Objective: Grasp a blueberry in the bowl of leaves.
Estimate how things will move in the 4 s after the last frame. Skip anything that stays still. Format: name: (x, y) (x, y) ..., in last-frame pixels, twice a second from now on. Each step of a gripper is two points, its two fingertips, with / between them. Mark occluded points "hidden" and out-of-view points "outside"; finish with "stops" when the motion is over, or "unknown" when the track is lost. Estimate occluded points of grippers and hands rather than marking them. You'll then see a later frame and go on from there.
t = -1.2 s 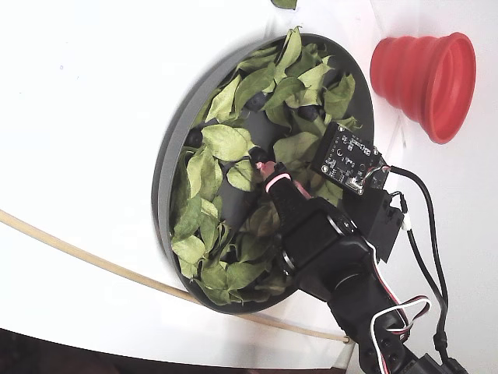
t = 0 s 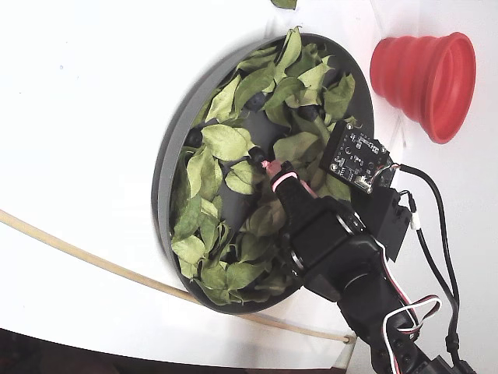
broad pale green leaf: (226, 143) (226, 143) (226, 143) (225, 139) (225, 131) (230, 128) stops
small green leaf: (244, 176) (244, 176) (243, 177) (241, 178) (241, 178) (241, 178) (240, 179) (237, 185) (237, 189)
gripper: (296, 180)/(289, 174) (294, 170)/(288, 164) (292, 169)/(284, 161) (272, 166)/(263, 158) (273, 161)/(264, 153) (270, 158)/(262, 150) (268, 162)/(265, 159) (262, 168)/(259, 166) (263, 172)/(261, 170)

